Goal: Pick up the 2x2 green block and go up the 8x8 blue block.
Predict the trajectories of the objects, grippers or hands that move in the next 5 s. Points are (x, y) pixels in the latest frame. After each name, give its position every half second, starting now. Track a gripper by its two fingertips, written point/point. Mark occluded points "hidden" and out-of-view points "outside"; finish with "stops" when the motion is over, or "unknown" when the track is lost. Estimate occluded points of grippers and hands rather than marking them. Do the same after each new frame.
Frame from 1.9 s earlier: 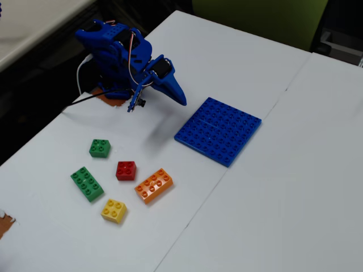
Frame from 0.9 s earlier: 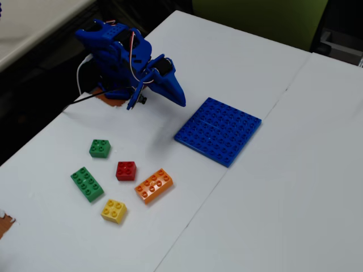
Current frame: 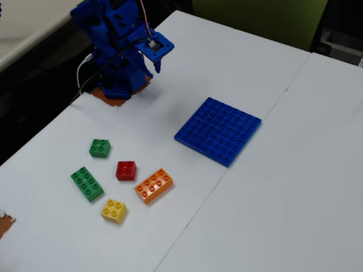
green 2x2 block: (100, 148) (100, 148) (100, 148) (100, 148) (100, 148) (100, 148) (101, 149) (102, 145) (114, 119) (150, 64) (192, 43)
blue robot gripper: (152, 78)/(158, 73) (115, 102)/(130, 94) (90, 123)/(125, 110) (83, 138)/(121, 127) (87, 146)/(124, 135) (89, 150)/(124, 139) (91, 150)/(114, 144) (93, 146)/(112, 141) (105, 121)/(122, 114) (141, 73)/(156, 56) (184, 56)/(196, 34)

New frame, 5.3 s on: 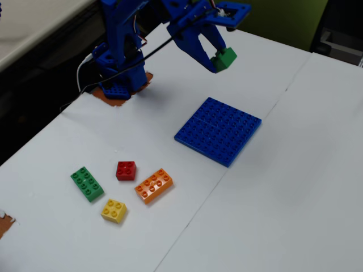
green 2x2 block: (223, 60) (223, 70) (221, 84) (217, 99) (213, 103) stops
blue robot gripper: (216, 73)/(225, 52) (214, 81)/(223, 63) (211, 94)/(220, 78) (206, 107)/(217, 93) (201, 111)/(213, 96) stops

